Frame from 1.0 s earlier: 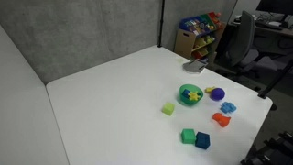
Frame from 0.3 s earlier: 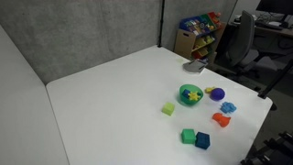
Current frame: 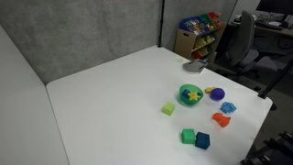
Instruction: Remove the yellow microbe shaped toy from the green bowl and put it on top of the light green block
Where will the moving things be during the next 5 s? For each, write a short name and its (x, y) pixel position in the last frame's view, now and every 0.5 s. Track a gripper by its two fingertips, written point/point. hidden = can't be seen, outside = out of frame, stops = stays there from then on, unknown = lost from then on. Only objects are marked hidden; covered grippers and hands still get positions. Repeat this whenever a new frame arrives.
yellow microbe shaped toy: (194, 96) (194, 96) (194, 96) (194, 96) (194, 96) (194, 96) (194, 96) (194, 96) (194, 93) (191, 86) (186, 78)
gripper: outside (288, 50)/(272, 50) (255, 53)/(239, 55) (231, 62)/(216, 64) (218, 74)/(204, 77) (210, 84)/(196, 87) (206, 89)/(192, 93) (204, 92)/(190, 96) (199, 94)/(193, 96) (196, 82)/(192, 82) (189, 77)/(186, 78)

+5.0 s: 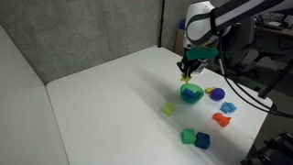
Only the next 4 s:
yellow microbe shaped toy: (186, 78) (176, 86) (175, 97) (173, 103) (172, 102) (177, 99) stops
gripper: (189, 77)/(186, 78) (179, 85)/(176, 85) (178, 95)/(175, 95) (176, 101)/(174, 101) (177, 98)/(171, 99) (182, 92)/(168, 94) (194, 78)/(178, 80) (209, 61)/(192, 64) (233, 47)/(215, 51)

